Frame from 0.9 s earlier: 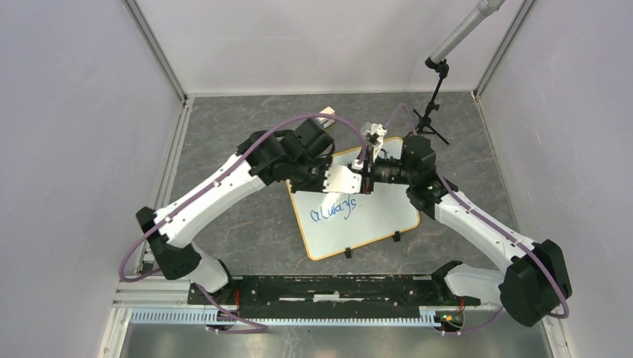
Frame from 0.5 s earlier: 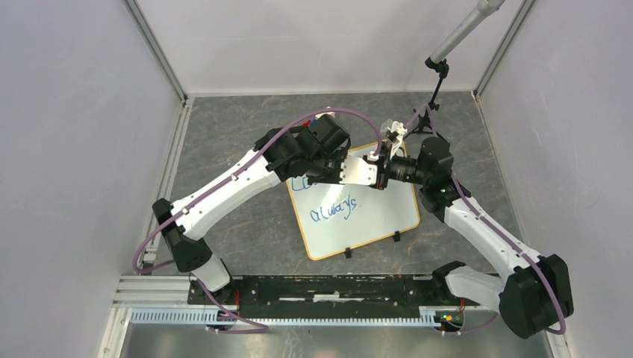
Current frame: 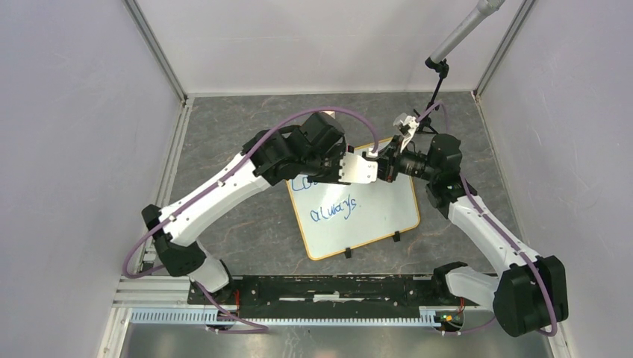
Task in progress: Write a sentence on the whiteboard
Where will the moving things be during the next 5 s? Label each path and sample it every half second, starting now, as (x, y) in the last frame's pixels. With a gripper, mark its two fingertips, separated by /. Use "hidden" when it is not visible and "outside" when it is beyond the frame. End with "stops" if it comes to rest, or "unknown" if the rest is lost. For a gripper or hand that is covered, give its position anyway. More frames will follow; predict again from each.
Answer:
white marker with blue cap: hidden (352, 169) (352, 171) (350, 173) (349, 175) (346, 178) hidden hidden hidden (253, 130) (238, 166)
robot's left gripper: (333, 160)/(332, 173) (313, 142)/(315, 167) (327, 160)/(325, 182) (333, 177)/(333, 181) (331, 180)/(331, 184) (327, 186)/(327, 190) (325, 177)/(325, 197) (332, 176)/(332, 193) (329, 189)/(329, 190) (275, 150)/(275, 150) (232, 181)/(232, 181)
robot's right gripper: (358, 164)/(359, 163) (356, 169)/(356, 167) (354, 171)/(354, 170) (352, 173)/(352, 172) (349, 176)/(349, 175) (345, 180)/(345, 179) (344, 179)/(344, 178) (339, 187)/(339, 186) (336, 185)/(336, 184) (360, 165)/(372, 143) (417, 165)/(436, 149)

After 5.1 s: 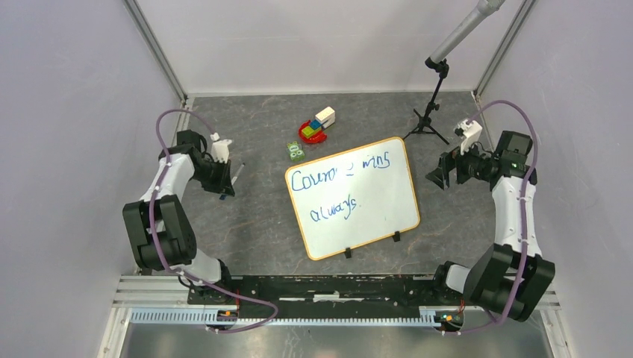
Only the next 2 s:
white marker with blue cap: (232, 181) (233, 191) (239, 197) stops
robot's left gripper: (232, 193)/(233, 193) (232, 202)/(234, 202) (231, 202)/(239, 203) (208, 162)/(230, 167) (181, 138)/(205, 139)
robot's right gripper: (426, 174)/(446, 160) (431, 188)/(449, 176) (431, 192)/(450, 180) (447, 169)/(468, 155) (468, 144)/(493, 130)

